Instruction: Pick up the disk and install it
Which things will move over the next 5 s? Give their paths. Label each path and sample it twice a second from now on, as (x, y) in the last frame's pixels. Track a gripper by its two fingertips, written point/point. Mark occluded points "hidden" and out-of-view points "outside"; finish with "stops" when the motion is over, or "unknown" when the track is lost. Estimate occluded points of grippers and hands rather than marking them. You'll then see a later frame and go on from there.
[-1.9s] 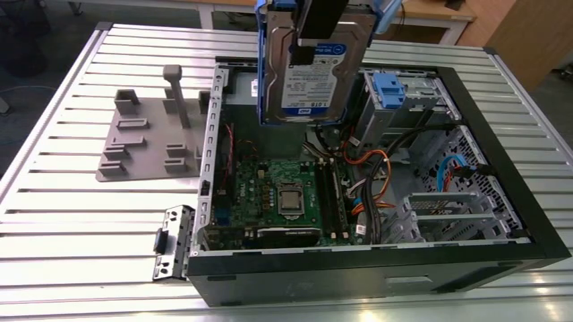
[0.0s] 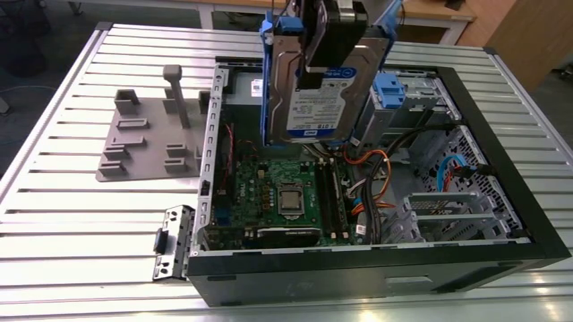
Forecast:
hard disk in blue caddy: (322, 86) (324, 91) (325, 96) (331, 105) (337, 114) (343, 124) (349, 133) (356, 138) (364, 139) (371, 140) (379, 141)
gripper: (305, 63)/(309, 82) (305, 66)/(309, 85) (306, 74)/(310, 94) (308, 85)/(312, 106) (309, 99)/(313, 121) (312, 111)/(317, 135) (326, 117)/(331, 142) (340, 121)/(346, 146) (340, 121)/(347, 146) (345, 122)/(351, 147) (360, 122)/(368, 147)

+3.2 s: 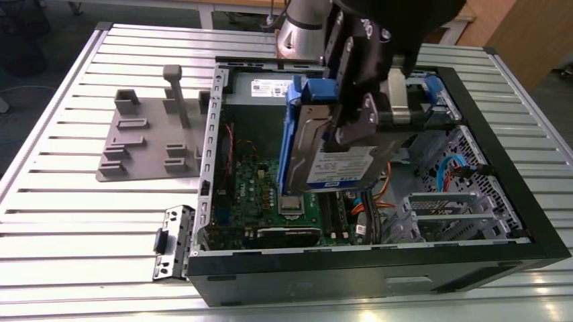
hard disk in blue caddy: (352, 137) (359, 138) (367, 139) (374, 140) (384, 141) (401, 142) (421, 142) (435, 143) (449, 144) (464, 144) (480, 145)
gripper: (332, 119)/(338, 144) (340, 121)/(347, 146) (341, 121)/(347, 146) (350, 122)/(357, 147) (368, 122)/(375, 147) (386, 123)/(394, 148) (404, 123)/(413, 148) (421, 124)/(431, 149) (437, 125)/(448, 149) (452, 125)/(465, 150) (467, 126)/(481, 150)

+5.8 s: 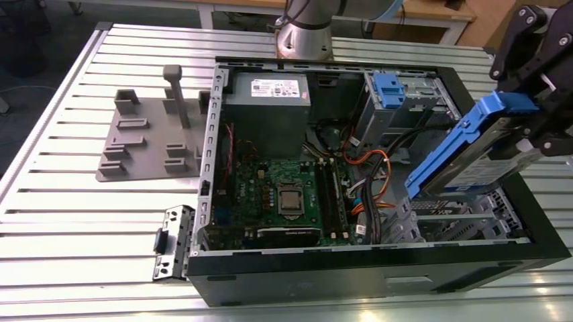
hard disk in blue caddy: (500, 146) (512, 146) (522, 148) (526, 149) (526, 150) (525, 151) (524, 151) (523, 152) (520, 154) (515, 157) (509, 160)
gripper: (492, 127)/(506, 151) (508, 128)/(523, 152) (522, 129)/(538, 153) (523, 130)/(539, 154) (524, 131)/(540, 156) (525, 133)/(538, 157) (525, 134)/(538, 158) (525, 134)/(538, 158) (522, 137)/(535, 161) (516, 141)/(528, 164) (506, 145)/(518, 168)

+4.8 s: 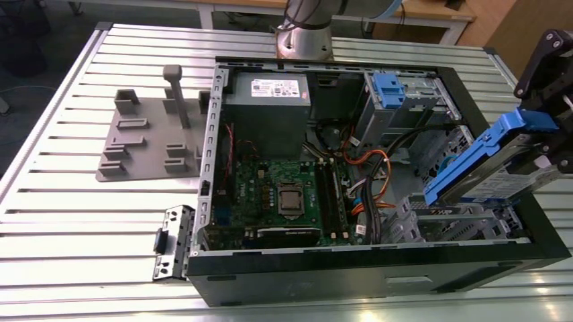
hard disk in blue caddy: (512, 158) (503, 162) (497, 164) (493, 166) (488, 172) (483, 176) (479, 180) (473, 183) (469, 187) (469, 188) (456, 200)
gripper: (510, 143)/(522, 167) (501, 146)/(512, 170) (495, 146)/(506, 169) (492, 149)/(502, 172) (486, 154)/(496, 177) (481, 159)/(491, 181) (475, 164)/(484, 186) (471, 168)/(480, 190) (468, 172)/(476, 193) stops

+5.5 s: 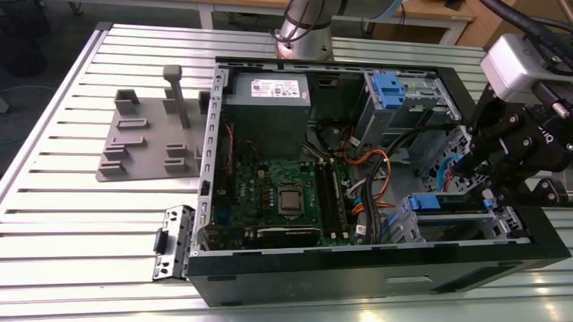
gripper: (467, 169)/(477, 197) (467, 172)/(476, 194) (470, 181)/(472, 185) (471, 183)/(471, 183) (471, 183)/(471, 183) (475, 187)/(476, 187) (484, 191)/(484, 191) (486, 195)/(486, 195) stops

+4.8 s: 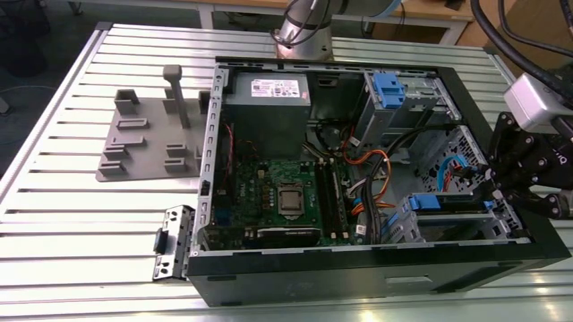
gripper: (488, 195)/(488, 196) (489, 195)/(489, 195) (488, 192)/(491, 200) (485, 185)/(495, 206) (486, 184)/(497, 208) (492, 183)/(502, 207) (497, 182)/(507, 205) (498, 177)/(508, 201) (493, 166)/(503, 189) (486, 154)/(495, 175) (487, 152)/(496, 173)

